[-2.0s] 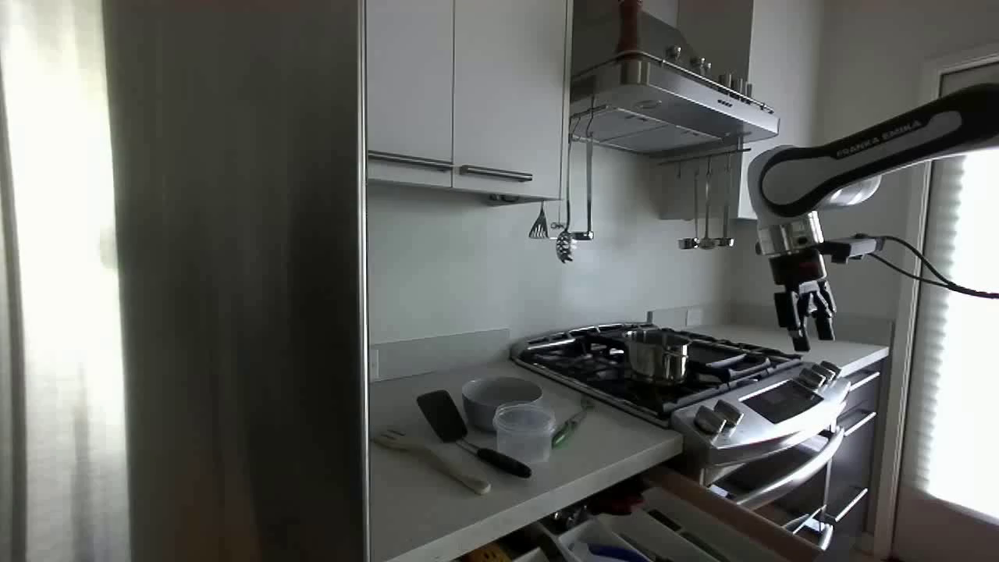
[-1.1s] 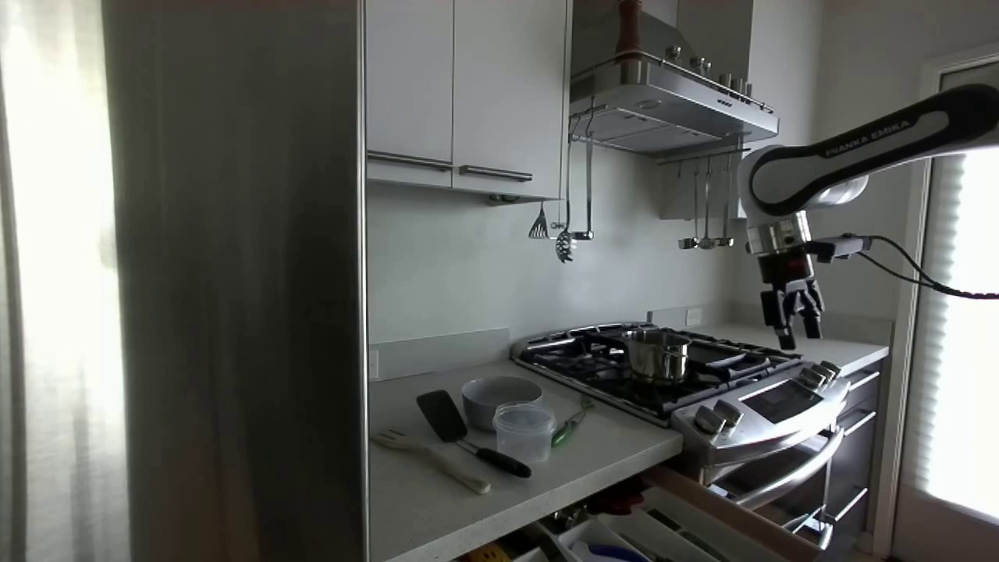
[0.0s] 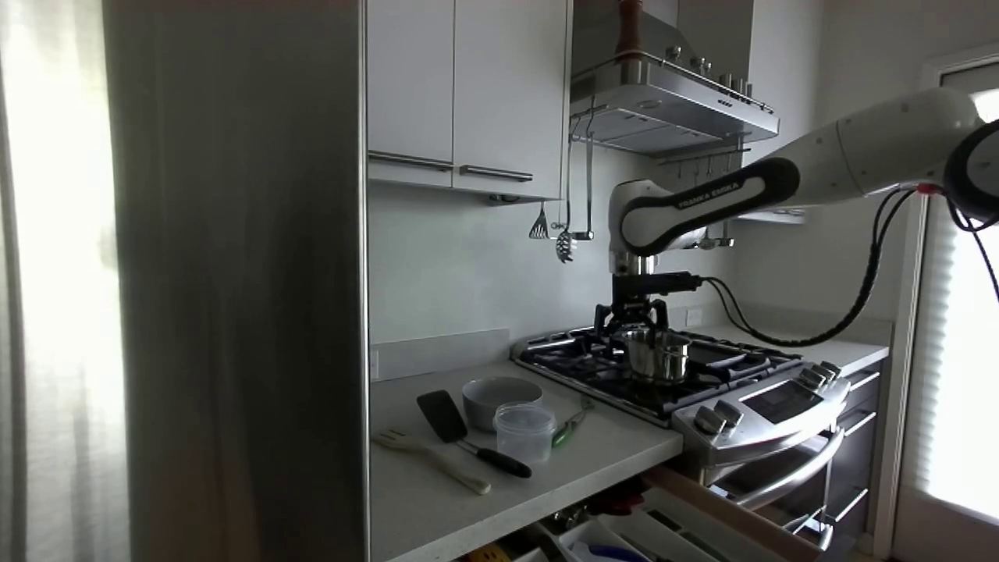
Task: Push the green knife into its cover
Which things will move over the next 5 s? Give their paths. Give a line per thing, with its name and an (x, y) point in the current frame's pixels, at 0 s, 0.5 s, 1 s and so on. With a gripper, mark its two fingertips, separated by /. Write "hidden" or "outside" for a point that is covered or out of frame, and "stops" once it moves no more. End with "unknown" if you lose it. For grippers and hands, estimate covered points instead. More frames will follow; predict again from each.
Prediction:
gripper: (650, 349)/(612, 354) (633, 363)/(596, 372) (627, 365)/(589, 369) (614, 386)/(577, 384) (610, 397)/(573, 393) (614, 401)/(577, 397) (613, 406)/(576, 402) (609, 408)/(578, 404) (604, 407)/(583, 404) (595, 406)/(591, 405) (596, 406)/(583, 404)

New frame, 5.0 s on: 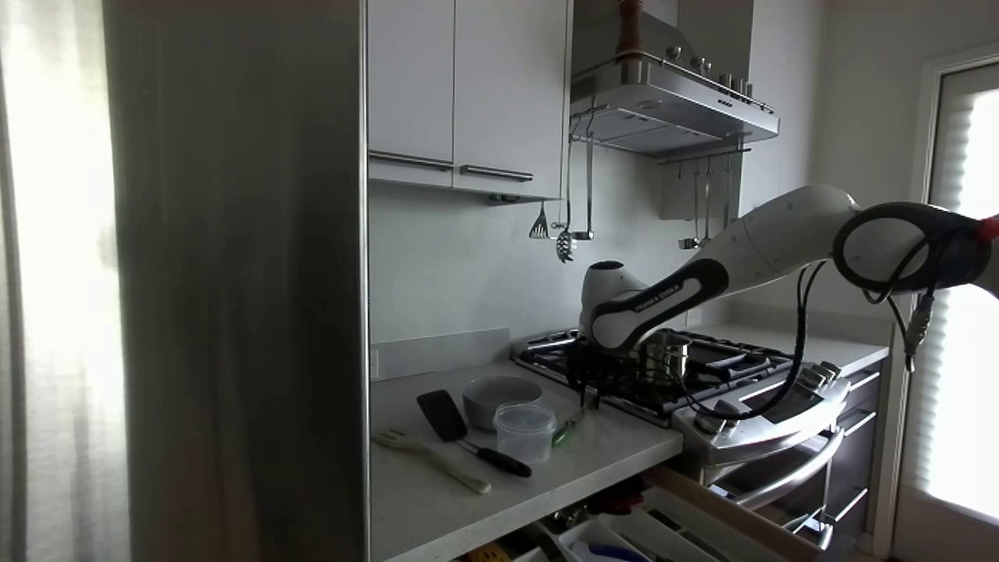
gripper: (596, 406)/(583, 404) (602, 406)/(570, 401) (601, 401)/(565, 395) (601, 405)/(566, 401) (593, 403)/(573, 402) (586, 402)/(580, 402) (586, 402)/(581, 402) (594, 405)/(569, 405) stops

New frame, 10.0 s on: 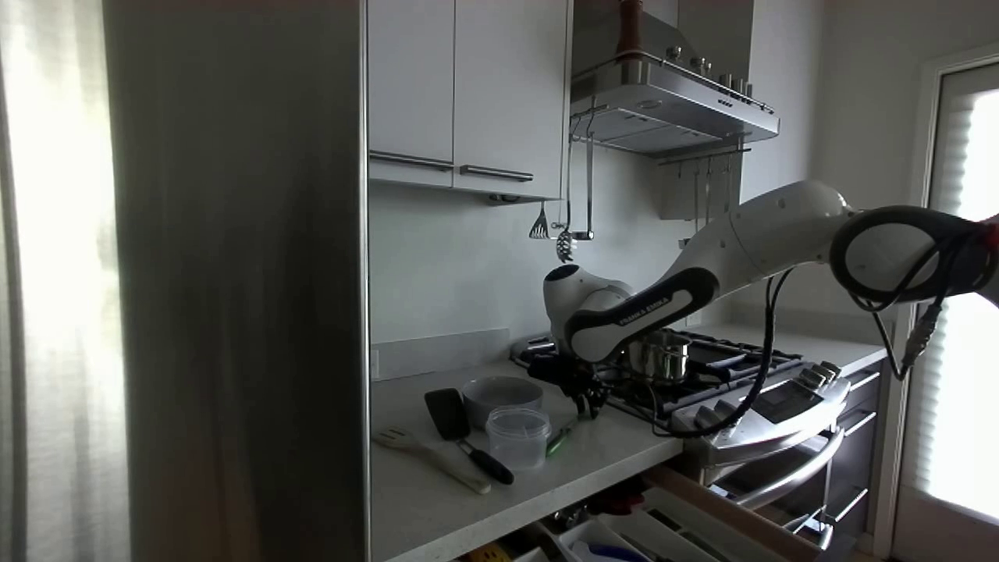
gripper: (594, 415)/(583, 411) (588, 415)/(577, 411) (585, 415)/(574, 412) (580, 417)/(567, 414) (577, 420)/(562, 417) (590, 410)/(555, 402) (599, 395)/(561, 388) (613, 390)/(572, 384) (612, 394)/(570, 388) (600, 417)/(555, 411) (603, 436)/(557, 430)

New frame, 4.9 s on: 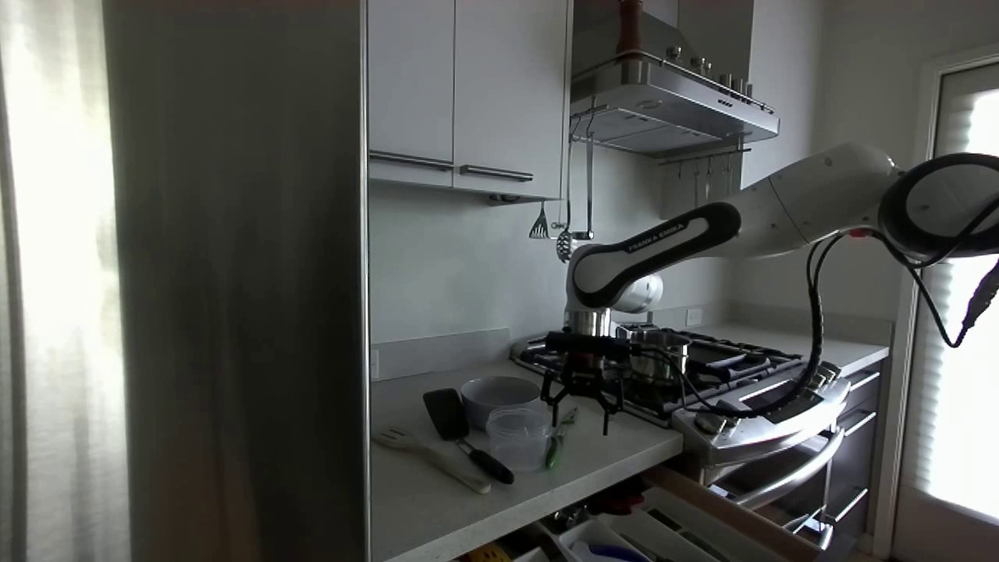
gripper: (603, 434)/(557, 428) (601, 448)/(555, 440) (594, 453)/(549, 444) (583, 453)/(552, 446) (568, 449)/(558, 446) (567, 449)/(557, 447) (568, 447)/(558, 445) (574, 440)/(564, 438) (574, 437)/(564, 435) (572, 431)/(563, 428) (571, 423)/(562, 420)

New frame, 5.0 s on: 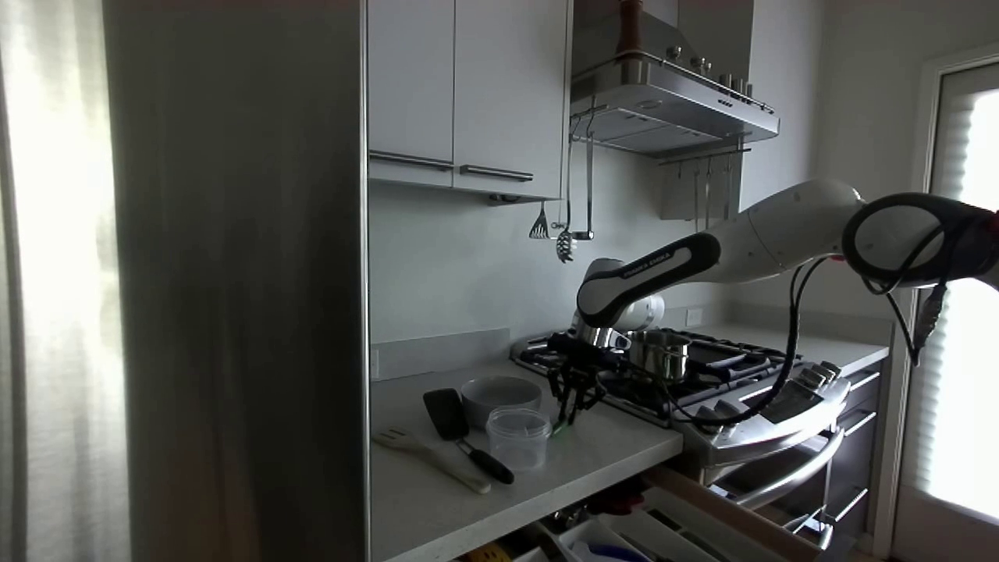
green knife with cover: (567, 420) (565, 420) (564, 420) (558, 417) (552, 415) (548, 413) (543, 411) stops
grey bowl: (499, 403) (499, 403) (499, 403) (495, 403) (491, 403) (488, 402) (485, 401) (482, 400) stops
gripper: (571, 423)/(562, 420) (570, 422)/(562, 418) (568, 423)/(560, 419) (557, 427)/(548, 423) (553, 427)/(544, 423) (550, 425)/(542, 421) (545, 421)/(537, 417) (540, 415)/(533, 411) (541, 411)/(535, 406) (543, 409)/(537, 404) (548, 406)/(542, 402)

